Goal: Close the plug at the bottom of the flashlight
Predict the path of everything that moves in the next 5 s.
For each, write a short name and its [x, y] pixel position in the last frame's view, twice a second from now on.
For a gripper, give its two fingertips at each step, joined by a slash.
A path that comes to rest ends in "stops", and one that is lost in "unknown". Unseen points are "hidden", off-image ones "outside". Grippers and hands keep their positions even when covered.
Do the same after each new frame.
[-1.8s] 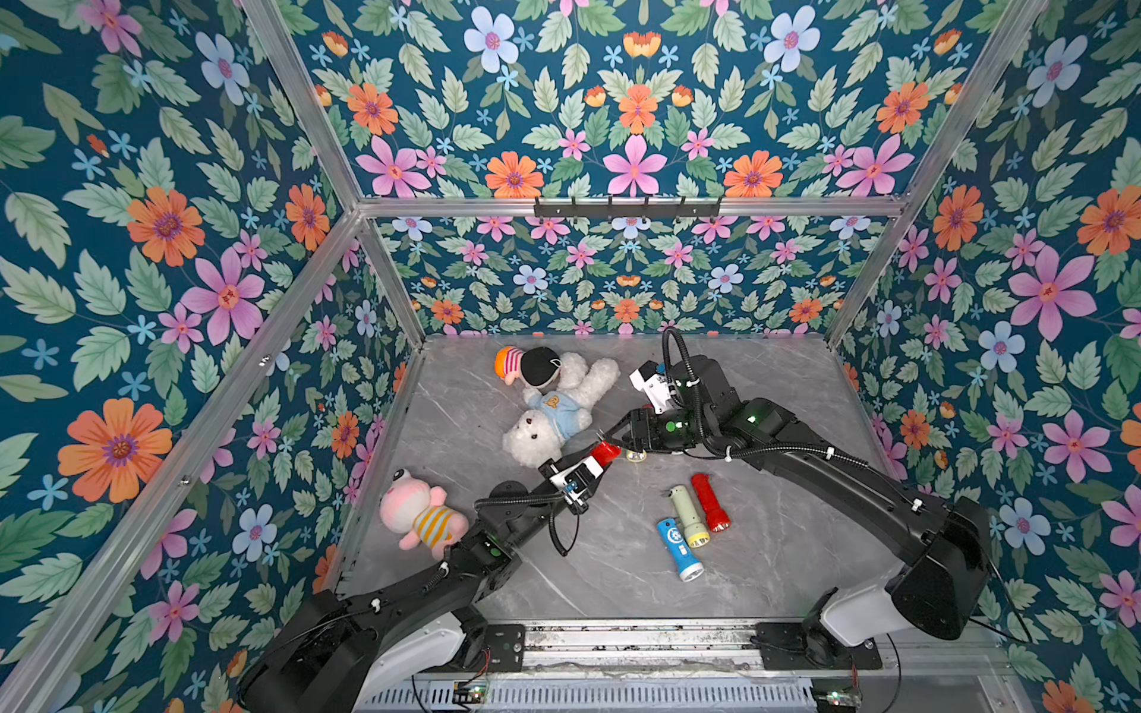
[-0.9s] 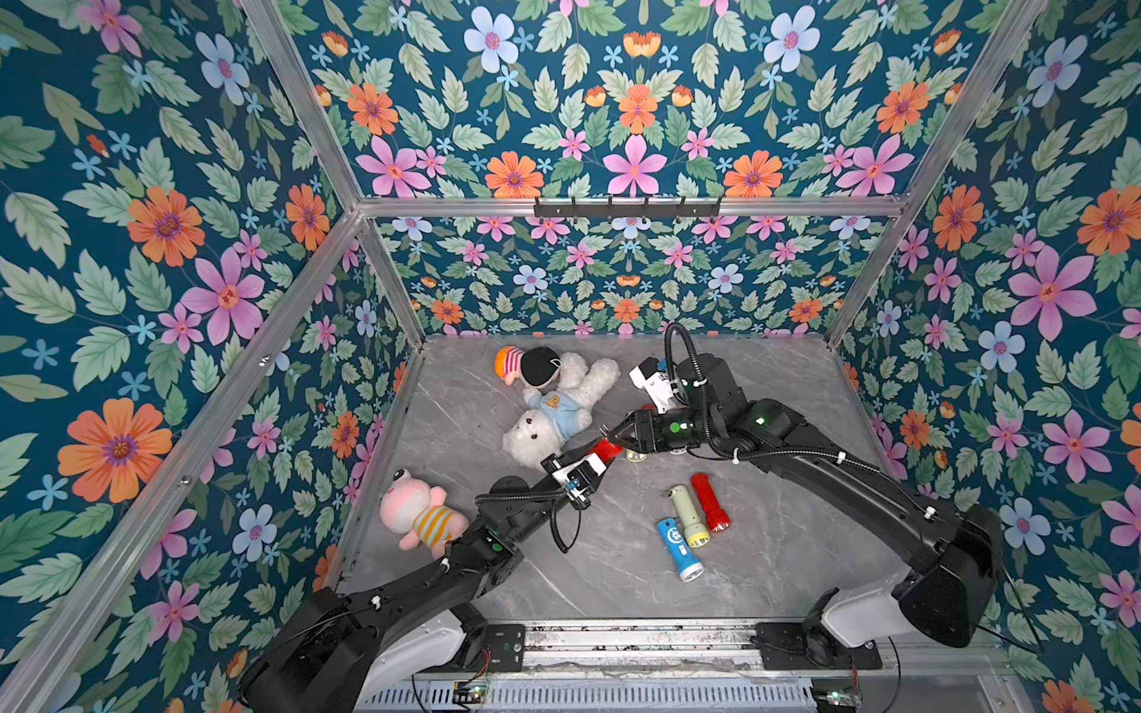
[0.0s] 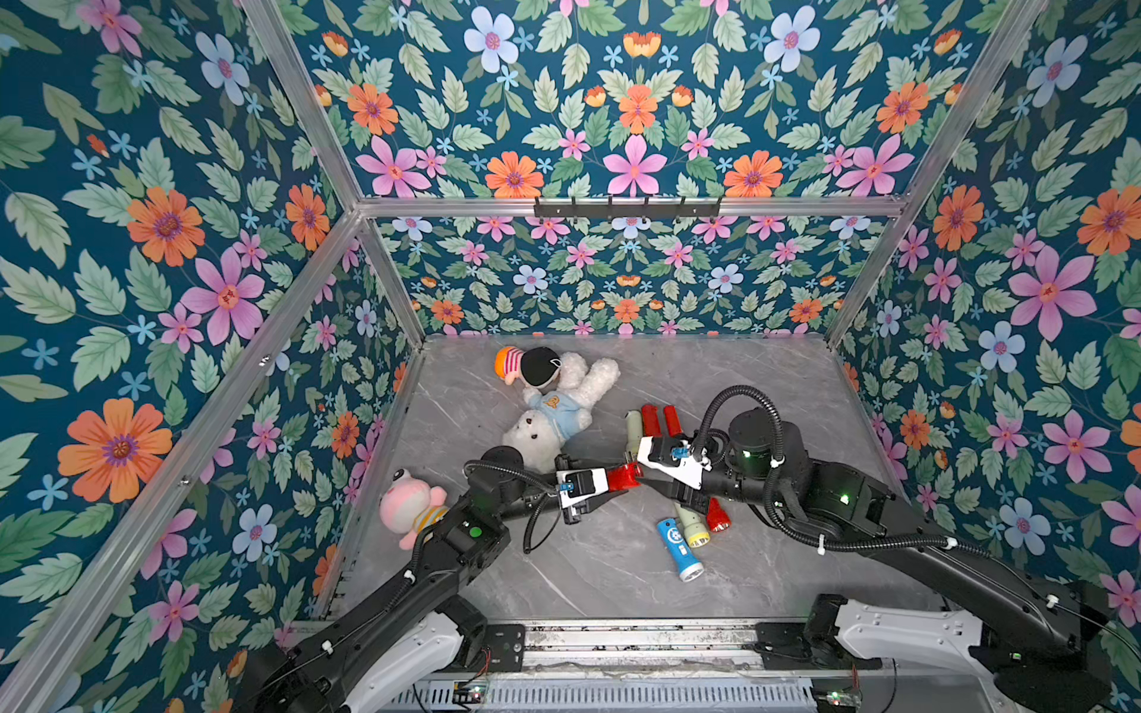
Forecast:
red flashlight: [613, 479] [612, 482] [611, 483] [610, 480] [610, 476] [608, 440] [626, 397] [666, 388] [698, 407] [702, 421] [695, 428]
robot's left gripper: [623, 467]/[627, 488] [622, 470]/[626, 492] [624, 470]/[627, 491] [625, 469]/[628, 491] [623, 466]/[627, 488] [619, 450]/[626, 470] [619, 375]/[633, 383] [679, 381]/[694, 383] [707, 395]/[721, 393] [697, 416]/[711, 412] [689, 422]/[703, 418]
robot's right gripper: [636, 478]/[642, 450] [633, 487]/[636, 464] [634, 495]/[638, 467] [632, 488]/[636, 466] [631, 481]/[632, 477] [650, 481]/[651, 478] [707, 445]/[708, 444] [757, 463]/[758, 463] stops

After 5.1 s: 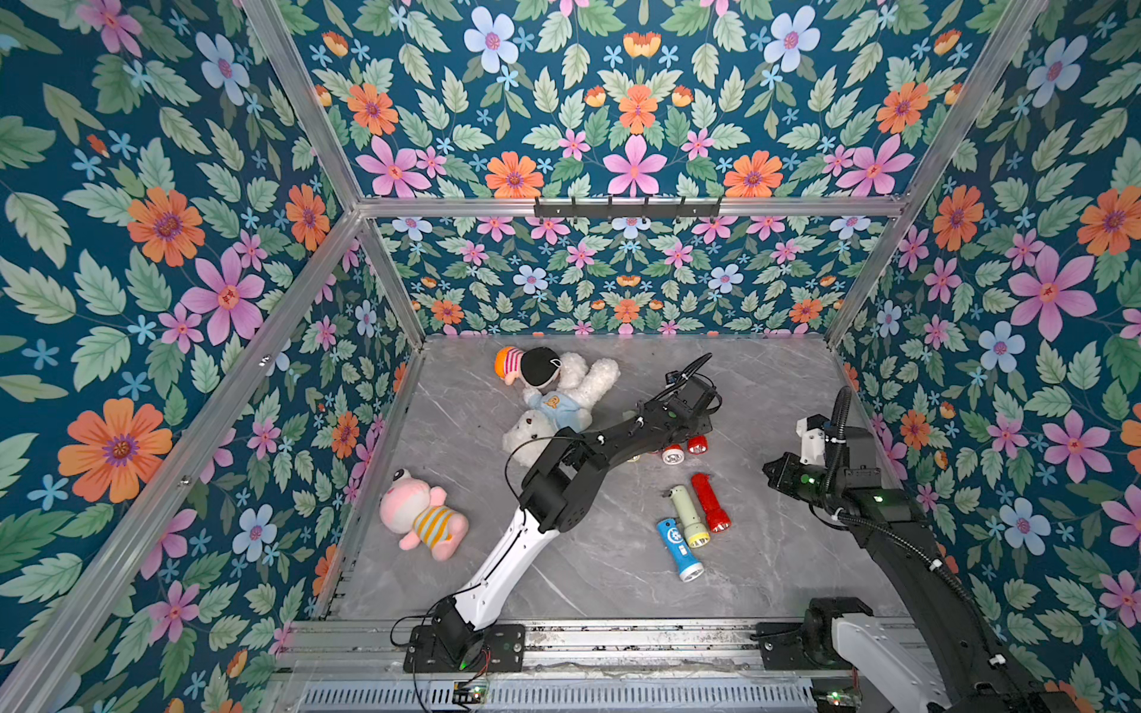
blue flashlight: [679, 549] [679, 549] [679, 549] [679, 549] [679, 549] [683, 551] [684, 551] [674, 551] hidden hidden [604, 457]
robot's left gripper: [688, 422]/[702, 418] [683, 422]/[704, 417] [687, 414]/[710, 408] [665, 433]/[693, 430] [655, 513]/[685, 512] [669, 534]/[697, 532] [666, 543]/[693, 540] [669, 545]/[681, 544] [650, 515]/[666, 515] [602, 458]/[619, 458] [601, 445]/[617, 454]
robot's right gripper: [763, 468]/[764, 468] [763, 467]/[764, 468] [763, 467]/[764, 468] [764, 465]/[765, 465] [762, 466]/[763, 467] [760, 470]/[761, 470] [758, 469]/[758, 469] [756, 470]/[757, 470] [755, 472]/[755, 472] [750, 467]/[750, 467] [727, 442]/[728, 442]

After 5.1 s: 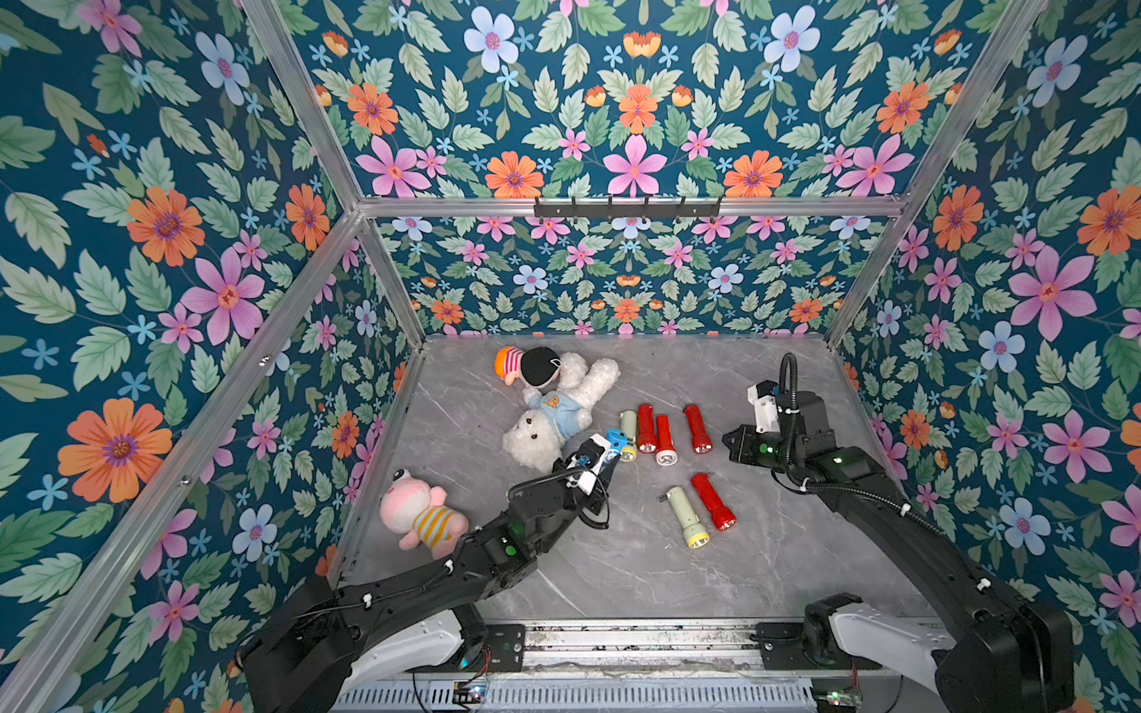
blue flashlight: [604, 456] [628, 476] [634, 485] [632, 490] [631, 495] [632, 497] [633, 497] [633, 499] [633, 502] stops
robot's left gripper: [604, 444]/[619, 455] [641, 466]/[648, 486] [640, 470]/[644, 490] [641, 477]/[642, 497] [642, 481]/[642, 502] [645, 483]/[643, 504] [645, 487]/[642, 508] [645, 485]/[642, 507] [644, 489]/[640, 511] stops
robot's right gripper: [723, 439]/[724, 439] [682, 432]/[689, 428] [666, 461]/[666, 444] [658, 482]/[656, 460] [648, 487]/[646, 461] [648, 491]/[643, 471] [647, 489]/[642, 475] [651, 498]/[643, 478] [651, 498]/[642, 480] [646, 492]/[641, 481] [642, 487]/[640, 483]

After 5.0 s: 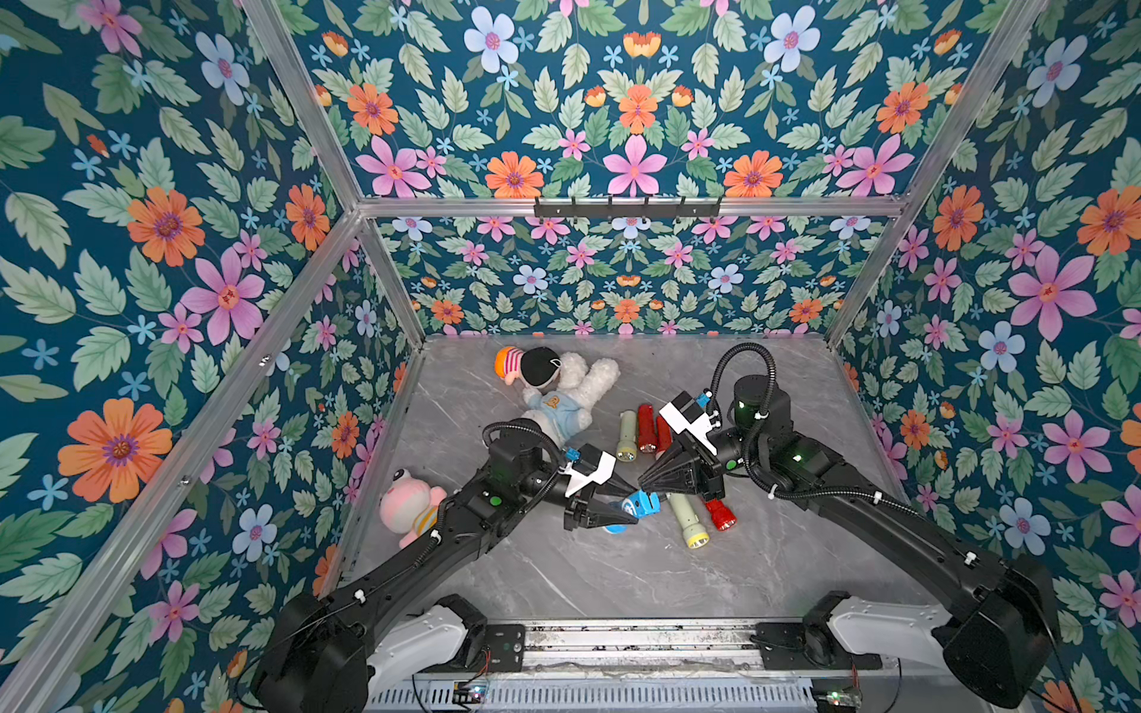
blue flashlight: [631, 510] [633, 497] [610, 444] [601, 478] [608, 506] stops
robot's left gripper: [644, 496]/[639, 517] [643, 485]/[641, 506] [609, 430]/[621, 439] [597, 470]/[612, 471] [603, 498]/[618, 497] [609, 504]/[624, 503] [609, 505]/[630, 503] [609, 485]/[636, 482] [656, 502]/[683, 503] [669, 508]/[696, 509] [675, 512]/[690, 513]
robot's right gripper: [642, 486]/[640, 483] [649, 444]/[648, 442] [685, 418]/[685, 418] [713, 442]/[713, 442] [719, 456]/[720, 456] [715, 461]/[717, 461] [715, 460]/[717, 460] [714, 460]/[718, 460] [743, 455]/[755, 456] stops

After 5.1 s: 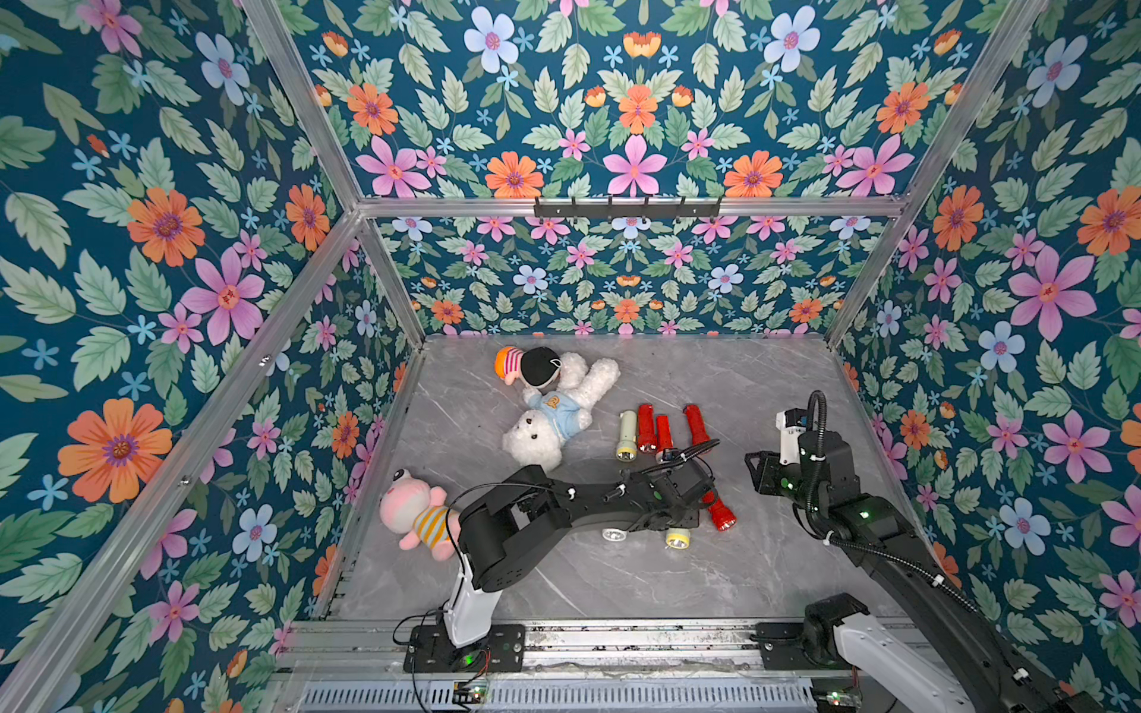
pale green flashlight: [678, 517] [665, 508] [660, 484] [650, 496] [639, 503] [626, 472] [622, 472] [622, 472] [620, 472] stops
robot's left gripper: [676, 513]/[688, 514] [662, 498]/[678, 501] [652, 470]/[667, 480] [659, 490]/[670, 509] [642, 479]/[654, 497] [624, 458]/[638, 472] [620, 457]/[634, 471] [622, 456]/[635, 470] [621, 453]/[634, 467] stops
robot's right gripper: [745, 457]/[760, 459] [743, 458]/[757, 460] [734, 457]/[749, 459] [703, 450]/[715, 449] [677, 444]/[691, 437] [667, 434]/[687, 433] [640, 444]/[658, 443] [636, 447]/[651, 447] stops

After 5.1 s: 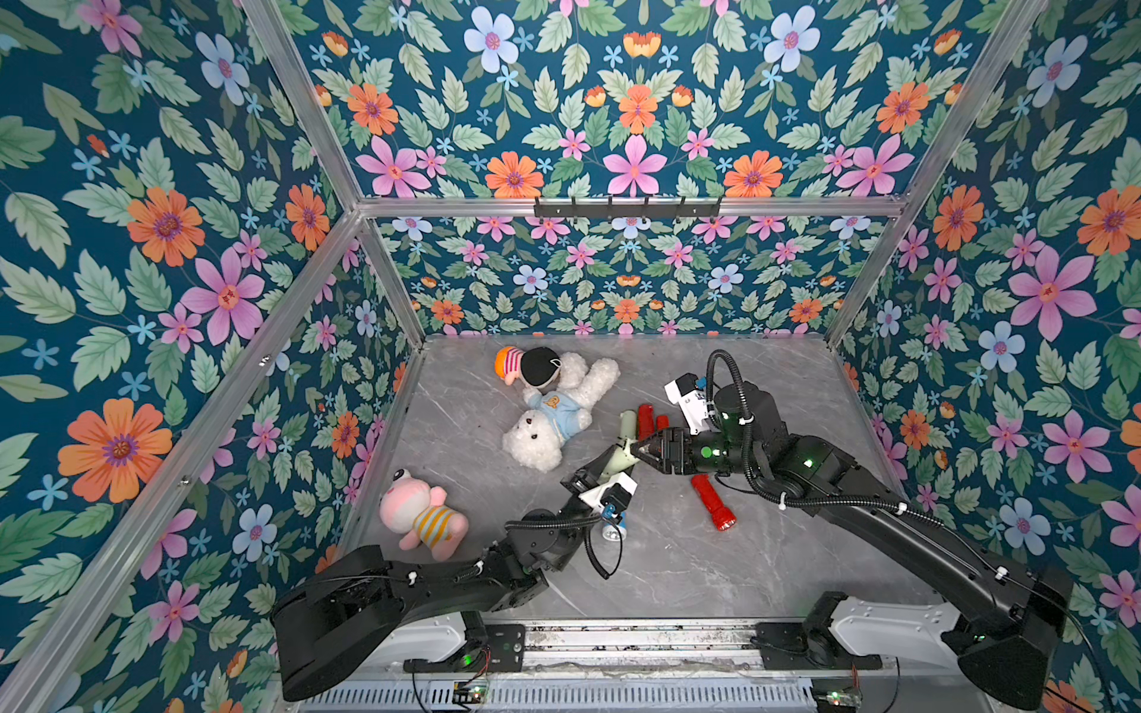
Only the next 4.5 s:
robot's right gripper: [632, 448]/[649, 449] [632, 441]/[649, 442] [630, 441]/[648, 444] [627, 440]/[641, 443] [626, 437]/[633, 439] [629, 435]/[630, 436] [661, 453]/[662, 454] [676, 454]/[689, 459] [646, 429]/[659, 433] [633, 441]/[643, 443]

